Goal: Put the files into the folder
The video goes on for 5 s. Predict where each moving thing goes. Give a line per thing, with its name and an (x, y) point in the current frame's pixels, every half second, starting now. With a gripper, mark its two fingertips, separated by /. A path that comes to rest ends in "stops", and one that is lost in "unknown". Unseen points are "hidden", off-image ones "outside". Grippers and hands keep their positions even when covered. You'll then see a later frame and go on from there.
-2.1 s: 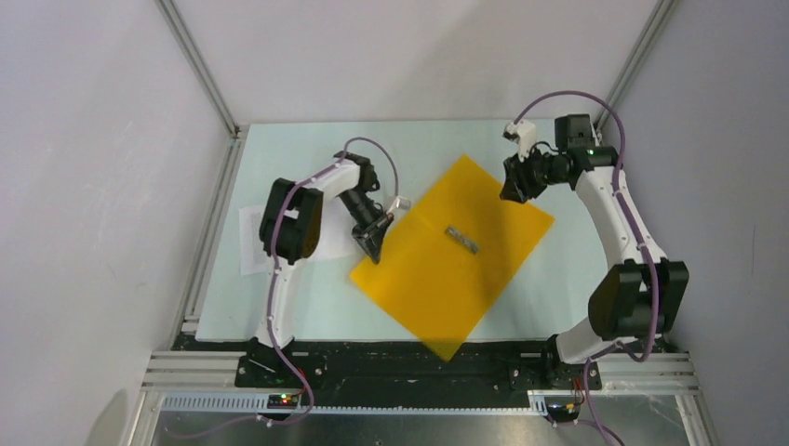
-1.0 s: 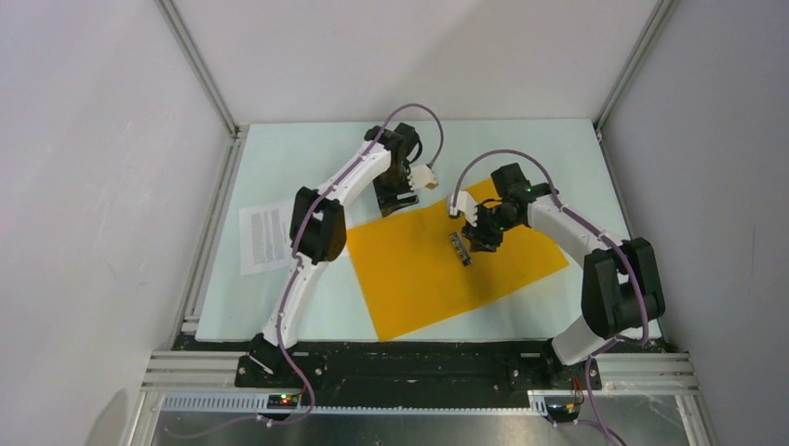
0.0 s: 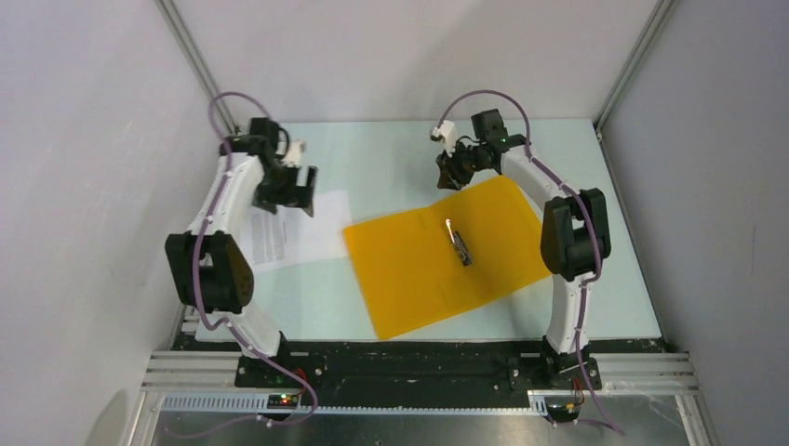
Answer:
robot's left gripper: (278, 212)/(311, 214) (251, 253)/(277, 230) (277, 271)/(294, 242) (229, 248)/(254, 222) (234, 265)/(255, 239) (239, 265)/(259, 239) (243, 262)/(262, 237) (247, 260)/(265, 234) stops
robot's right gripper: (438, 186)/(442, 178) (385, 178)/(401, 162) (365, 170)/(383, 165) (335, 201)/(355, 202) (325, 206)/(347, 208) (313, 215)/(333, 216) (298, 229)/(312, 235) (290, 221)/(298, 229) (298, 216)/(312, 233) (297, 208)/(306, 224) (319, 222)/(319, 222)

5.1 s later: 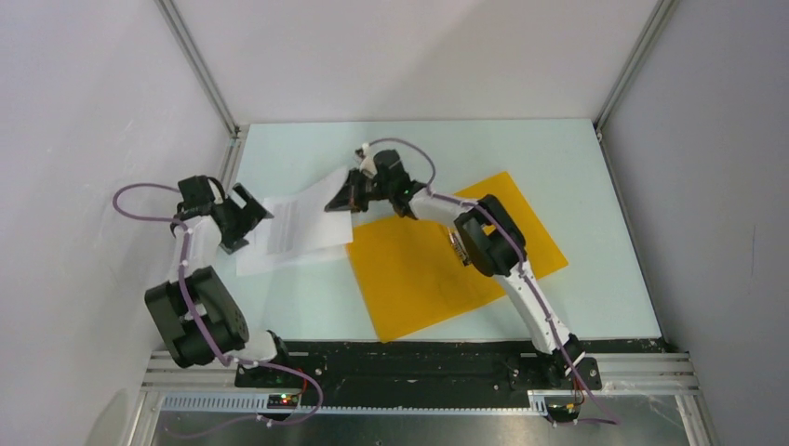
white sheet with printed paragraphs: (297, 223) (373, 139) (377, 183) (376, 190) (372, 197) (380, 197) (388, 199) (384, 182) (383, 163) (392, 166) (400, 179)
robot's left gripper: (248, 241)/(271, 217) (302, 207)/(319, 187) (366, 215)/(369, 185) (367, 221)/(372, 192) (366, 209)/(367, 200) (362, 205)/(362, 205) (369, 190)/(369, 190) (375, 166)/(375, 166) (377, 140)/(377, 140) (375, 156)/(375, 156) (380, 171)/(382, 161)
robot's right gripper: (327, 208)/(327, 208) (378, 139)/(378, 139) (402, 171)/(402, 171) (407, 191)/(407, 191) (401, 202)/(401, 202) (403, 195)/(425, 206) (432, 195)/(448, 209) (424, 188)/(436, 205) (408, 166)/(413, 185) (411, 150)/(413, 167) (421, 159)/(421, 159)

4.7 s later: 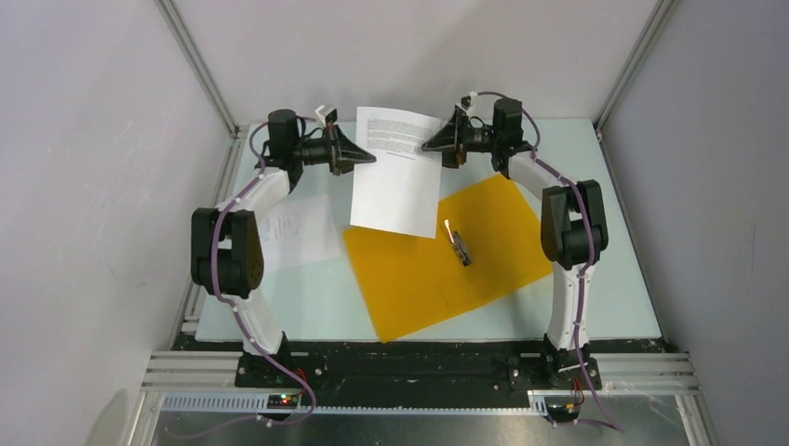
white sheet with printed paragraphs: (397, 170) (429, 173) (511, 166) (522, 228) (518, 230) (508, 234) (502, 235) stops
robot's left gripper: (376, 160)/(376, 159) (371, 178)/(377, 162) (350, 167)/(368, 159) (345, 176)/(365, 170) (331, 181)/(353, 180) (309, 191)/(333, 195) stops
robot's right gripper: (421, 149)/(423, 160) (434, 157)/(434, 157) (523, 142)/(523, 142) (527, 217)/(527, 217) (531, 213)/(531, 213) (515, 209)/(515, 209) (505, 211)/(505, 211) (501, 211)/(501, 211) (502, 212)/(502, 212) (504, 214)/(506, 215) (499, 214)/(515, 215)

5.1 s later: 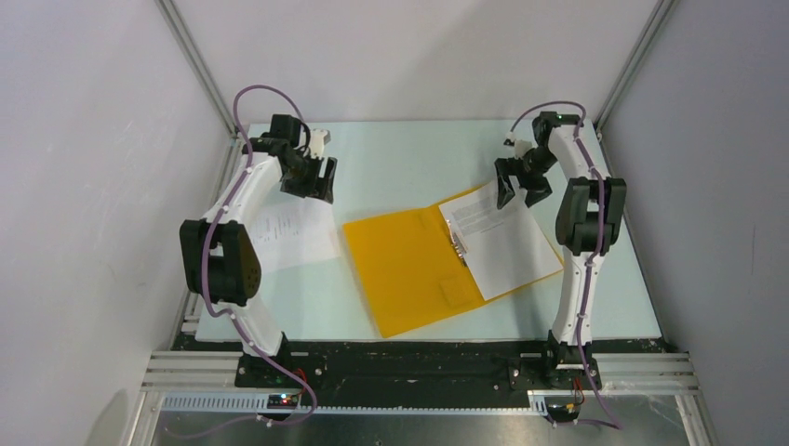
white sheet with sparse writing: (286, 235) (286, 235) (286, 235) (286, 235) (285, 236) (290, 232) (299, 223) (310, 213) stops
robot's left gripper: (306, 196)/(332, 201) (272, 214)/(307, 210) (233, 252)/(264, 232) (208, 277)/(235, 251) (215, 288)/(235, 263) (224, 279)/(239, 258) (244, 261)/(254, 244) (263, 248)/(270, 230) (271, 244)/(279, 225) (257, 261)/(267, 241) (260, 249)/(265, 238)
robot's right gripper: (500, 208)/(525, 208) (502, 177)/(530, 173) (387, 181)/(406, 169) (350, 187)/(370, 185) (326, 203)/(345, 199) (327, 205)/(345, 202) (328, 212)/(346, 209) (330, 218)/(349, 215) stops

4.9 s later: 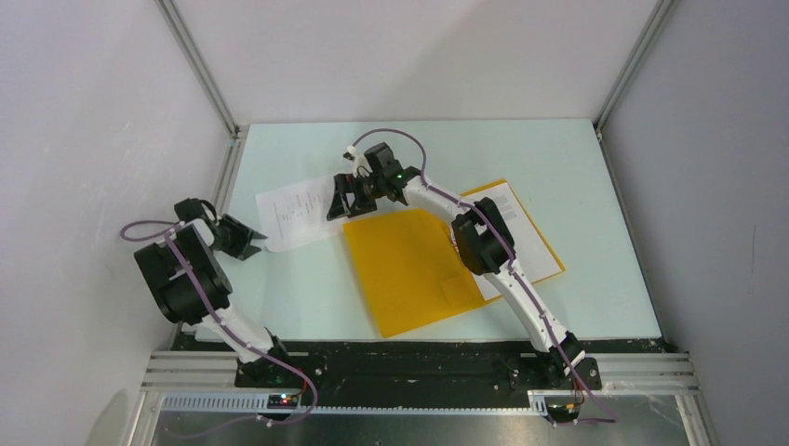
white sheet with sparse writing: (313, 211) (313, 211) (314, 205) (321, 187) (342, 169) (377, 184) (375, 184) (375, 196) (393, 179) (430, 176) (443, 172)
robot's left gripper: (260, 249)/(265, 238) (266, 250)/(270, 243) (267, 246)/(267, 246) (286, 163)/(286, 163) (370, 120)/(370, 120) (377, 145)/(377, 145) (375, 141)/(375, 141) (358, 139)/(360, 142) (343, 174)/(356, 202) (359, 148)/(378, 173) (384, 153)/(411, 157)
robot's right gripper: (328, 220)/(347, 217) (328, 220)/(347, 217) (330, 218)/(349, 216) (377, 141)/(392, 136) (410, 133)/(419, 121) (444, 140)/(447, 118) (434, 176)/(432, 141) (438, 173)/(444, 142) (442, 200)/(446, 173) (446, 187)/(458, 173) (469, 164)/(486, 173)

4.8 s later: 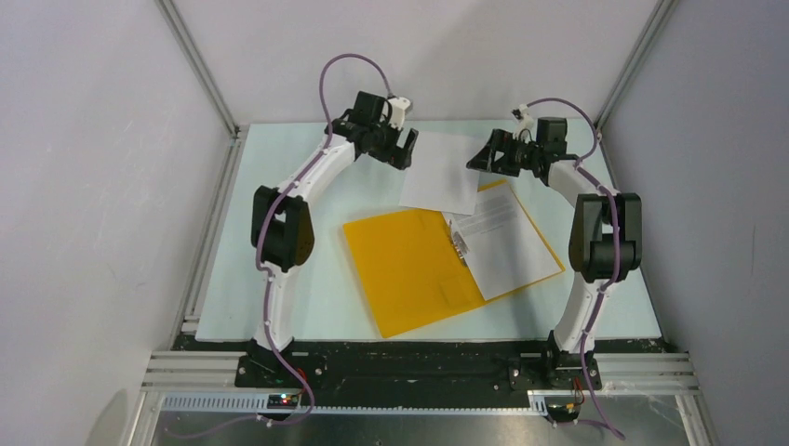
white sheet with sparse writing: (443, 172) (443, 172) (443, 172) (441, 172) (441, 169) (437, 165) (438, 153) (455, 119) (507, 149) (498, 217) (497, 238)
robot's left gripper: (383, 150)/(409, 163) (393, 169)/(419, 169) (395, 177)/(421, 175) (401, 181)/(426, 178) (405, 188)/(430, 185) (407, 191)/(431, 188) (393, 171)/(420, 170) (388, 97)/(420, 92) (362, 141)/(391, 131) (347, 135)/(375, 123) (338, 150)/(366, 136)
robot's right gripper: (467, 165)/(486, 169) (469, 168)/(485, 181) (464, 184)/(481, 197) (458, 190)/(471, 204) (451, 185)/(460, 197) (440, 181)/(447, 191) (447, 178)/(447, 178) (459, 154)/(459, 154) (539, 176)/(539, 176) (522, 243)/(522, 243) (521, 261)/(521, 261)

